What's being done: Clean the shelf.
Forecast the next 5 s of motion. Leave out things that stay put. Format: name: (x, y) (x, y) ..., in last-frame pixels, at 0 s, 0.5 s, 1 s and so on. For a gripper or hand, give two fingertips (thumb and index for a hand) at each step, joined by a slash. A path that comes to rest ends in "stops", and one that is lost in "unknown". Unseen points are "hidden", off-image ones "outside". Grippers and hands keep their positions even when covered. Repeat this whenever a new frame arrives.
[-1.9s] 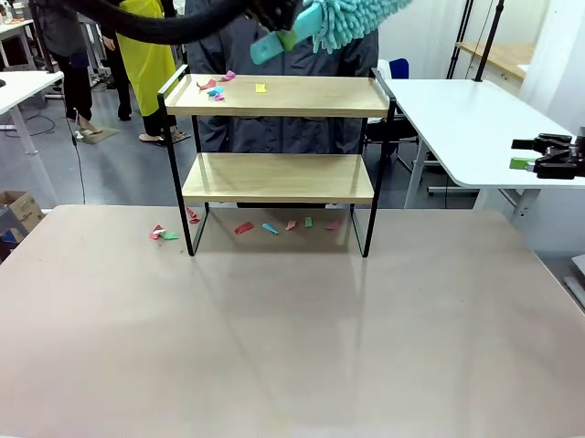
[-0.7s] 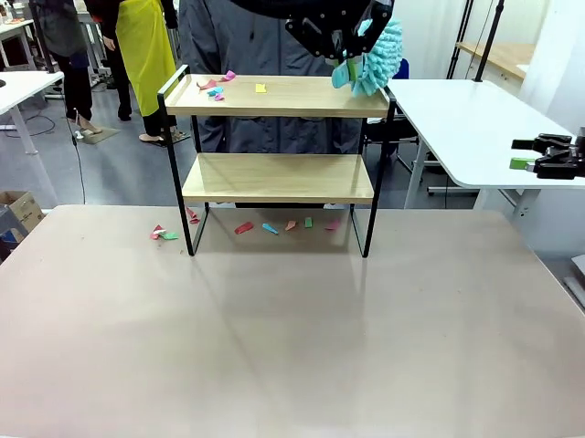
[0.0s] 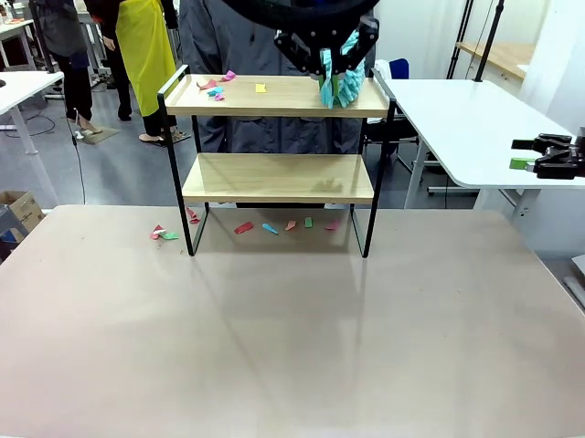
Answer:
teal microfiber duster: (343, 68) (319, 69) (296, 69) (256, 67) (207, 63) (157, 58) (173, 36) (216, 42) (212, 142) (183, 225) (152, 266)
yellow paper scrap: (261, 89) (261, 89) (261, 89) (239, 125) (202, 187) (165, 248) (151, 273) (151, 273) (151, 273) hidden hidden
light blue paper scrap: (215, 90) (215, 90) (215, 90) (184, 139) (133, 219) (82, 300) (62, 332) stops
coral paper scrap: (207, 85) (207, 85) (207, 85) (193, 120) (170, 179) (148, 237) (139, 261) (139, 261) (139, 261) hidden hidden
magenta paper scrap: (228, 77) (228, 77) (228, 77) (205, 104) (168, 150) (131, 196) (116, 214) stops
small pink paper scrap: (218, 97) (218, 97) (218, 97) (213, 131) (203, 188) (194, 245) (190, 267) (190, 267) (190, 267) hidden hidden
robot's left gripper: (336, 93)/(328, 93) (338, 93)/(330, 93) (307, 94)/(299, 93) (224, 101)/(215, 99) (139, 100)/(129, 95) (153, 82)/(143, 76) (168, 65)/(159, 59) (172, 35)/(162, 32) (122, 148)/(119, 144) (75, 214)/(76, 209) (52, 223)/(53, 218)

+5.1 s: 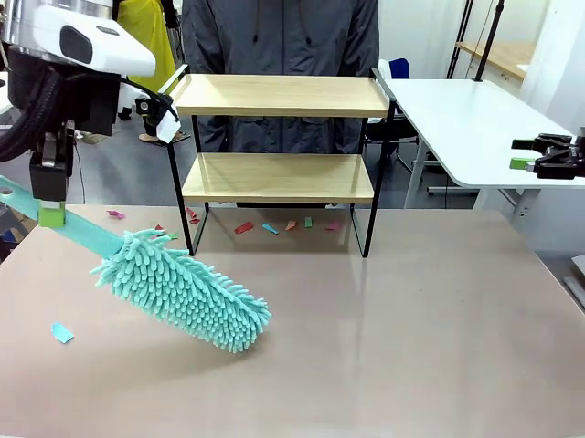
teal microfiber duster: (146, 274) (147, 275) (147, 275) (147, 275) (147, 275) (151, 275) (195, 273) (264, 267) (293, 260) (307, 254) (338, 239)
robot's left gripper: (53, 224)/(55, 219) (55, 225)/(56, 220) (55, 225)/(56, 220) (55, 225)/(56, 220) (55, 225)/(56, 220) (55, 225)/(56, 220) (104, 239)/(104, 234) (217, 259)/(210, 256) (250, 272)/(243, 269) (273, 266)/(265, 264) (320, 264)/(312, 264)

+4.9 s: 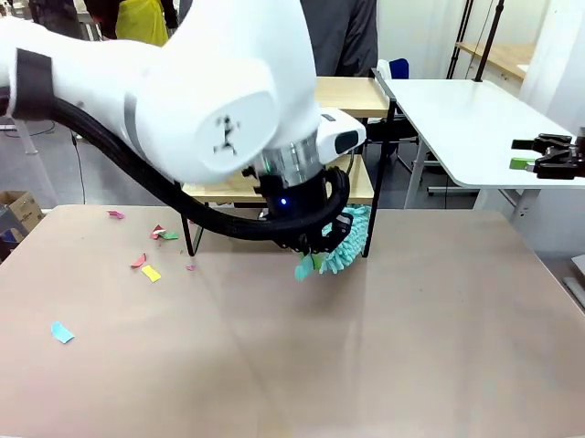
teal microfiber duster: (338, 239) (335, 239) (333, 240) (337, 247) (333, 251) (314, 249) (259, 246) (207, 244) (214, 239) (224, 237) (240, 241)
robot's left gripper: (318, 264)/(311, 263) (330, 270)/(322, 269) (341, 275)/(334, 275) (352, 289)/(346, 289) (350, 296)/(344, 296) (324, 293)/(318, 294) (262, 289)/(256, 290) (194, 287)/(188, 287) (200, 283)/(193, 282) (217, 259)/(210, 260) (225, 258)/(219, 257)

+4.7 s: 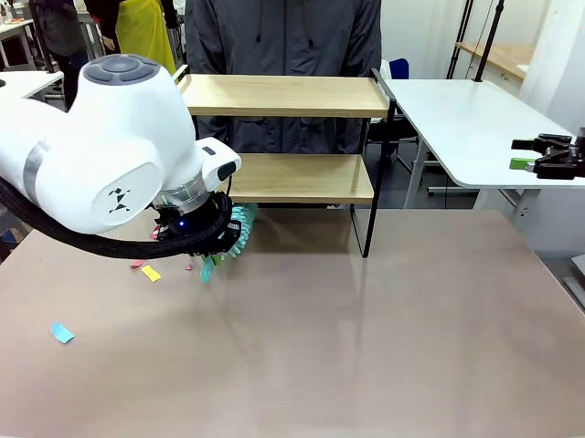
teal microfiber duster: (229, 236) (249, 245) (229, 252) (161, 257) (142, 258) (134, 256) (138, 255) (166, 248) (233, 240) (286, 234) (287, 236)
robot's left gripper: (218, 261)/(211, 261) (223, 257)/(217, 256) (173, 269)/(170, 267) (48, 234)/(48, 231) (26, 214)/(28, 211) (15, 215)/(18, 211) (16, 215)/(18, 211) (54, 212)/(56, 209) (132, 226)/(134, 221) (178, 234)/(180, 228) (177, 234)/(179, 229)
robot's right gripper: (512, 147)/(511, 163) (512, 147)/(511, 163) (512, 147)/(511, 163) (512, 147)/(511, 163) (512, 147)/(511, 163) (512, 147)/(511, 163) (512, 147)/(511, 163) (526, 99)/(539, 116) (491, 105)/(520, 109) (455, 153)/(472, 158) (448, 162)/(465, 169)

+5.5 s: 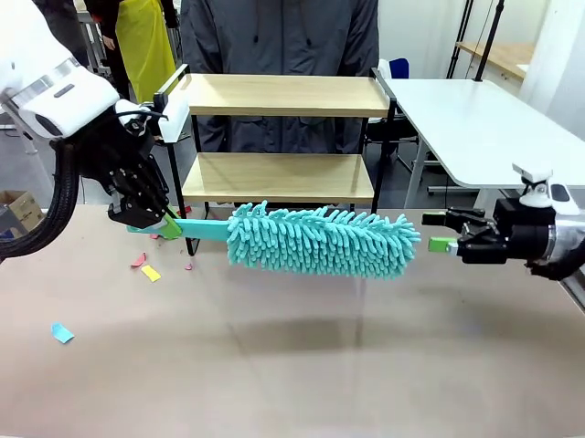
teal microfiber duster: (287, 238) (287, 238) (287, 238) (287, 238) (286, 238) (286, 237) (286, 238) (286, 239) (287, 230) (289, 218) (378, 140)
robot's left gripper: (177, 234)/(179, 229) (177, 234)/(179, 229) (177, 234)/(179, 229) (177, 234)/(179, 229) (177, 234)/(179, 229) (177, 234)/(179, 228) (168, 244)/(178, 211) (153, 205)/(162, 174) (33, 169)/(62, 139) (16, 179)/(47, 148) (17, 178)/(47, 148)
robot's right gripper: (421, 222)/(428, 243) (409, 223)/(416, 243) (380, 228)/(393, 249) (361, 236)/(375, 257) (356, 244)/(359, 248) (355, 241)/(358, 246) (354, 242)/(357, 246) (355, 243)/(357, 246) (355, 243)/(357, 246) (356, 238)/(359, 241) (414, 120)/(417, 123)

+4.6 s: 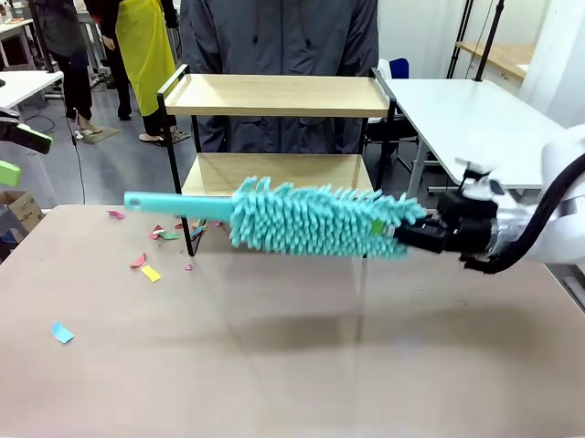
teal microfiber duster: (289, 215) (401, 122) (512, 28) (524, 60) (510, 123) (507, 146) (508, 144) stops
human hand: outside outside outside outside outside outside (367, 183)/(374, 192) (428, 129)/(419, 153) (469, 102)/(450, 126) (467, 108)/(450, 125) (466, 106)/(450, 123)
robot's right gripper: (360, 226)/(363, 229) (438, 85)/(440, 87) outside outside (547, 150)/(541, 149) (541, 158)/(535, 158) (542, 157)/(536, 156) (542, 157)/(536, 156) (547, 157)/(534, 157) (557, 160)/(530, 158) (570, 142)/(545, 132)

